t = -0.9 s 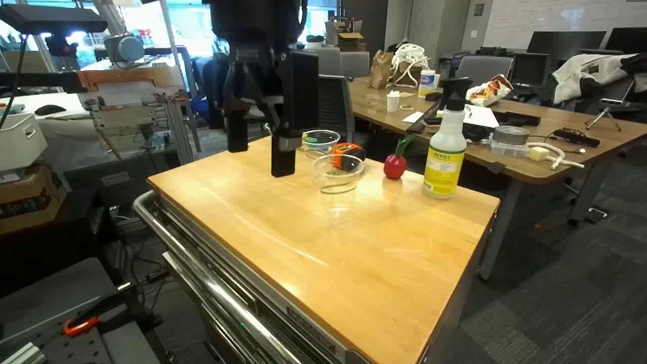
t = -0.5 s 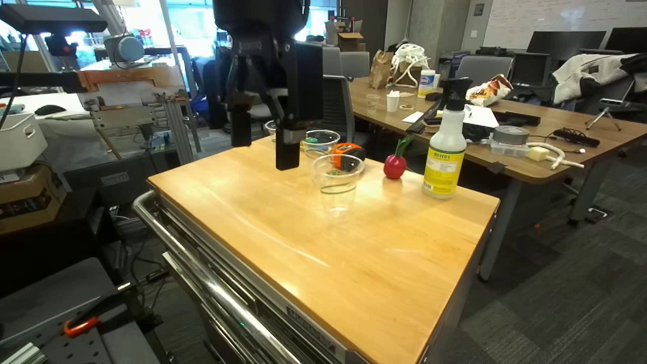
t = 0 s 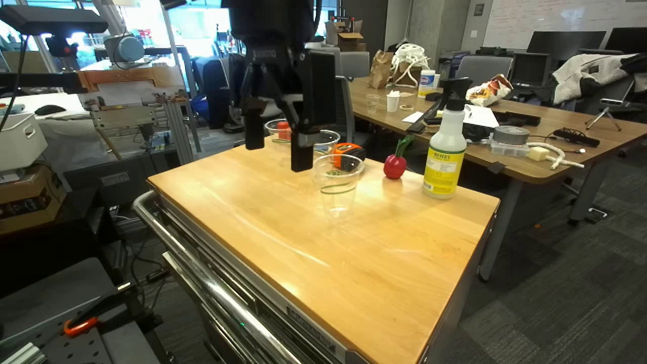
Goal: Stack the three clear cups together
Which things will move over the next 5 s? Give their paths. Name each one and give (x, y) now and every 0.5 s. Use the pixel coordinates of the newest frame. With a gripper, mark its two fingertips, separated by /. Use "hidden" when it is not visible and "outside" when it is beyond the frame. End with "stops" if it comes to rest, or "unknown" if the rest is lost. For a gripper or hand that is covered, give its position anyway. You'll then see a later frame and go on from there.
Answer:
clear plastic cup: (338, 186) (338, 186) (337, 186) (337, 187) (336, 183) (333, 151) (329, 120) (326, 100) (322, 124) (321, 153) (321, 155)
gripper: (304, 171)/(258, 152) (350, 168)/(309, 150) (370, 183)/(336, 161) (371, 205)/(346, 185) (355, 201)/(348, 194) (356, 190)/(355, 189) (349, 119)/(348, 117) (334, 99)/(333, 98) (332, 125)/(331, 124) (334, 136)/(325, 128) (344, 141)/(321, 126)

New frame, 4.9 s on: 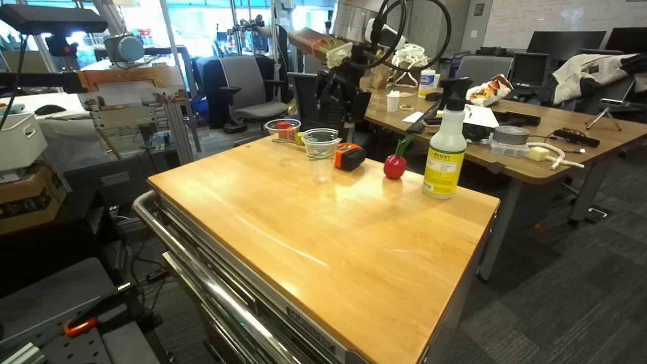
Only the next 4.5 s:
clear plastic cup: (321, 155) (321, 155) (321, 155) (320, 155) (321, 148) (316, 123) (288, 87) (269, 99) (278, 113) (286, 138)
clear plastic cup: (321, 157) (321, 157) (321, 157) (320, 158) (321, 151) (316, 126) (289, 90) (270, 102) (279, 116) (286, 140)
gripper: (341, 139)/(322, 125) (337, 151)/(312, 135) (343, 156)/(319, 141) (334, 168)/(324, 161) (332, 158)/(331, 158) (330, 127)/(329, 126) (294, 85)/(293, 85) (279, 99)/(278, 99) (288, 114)/(288, 114) (300, 116)/(289, 112)

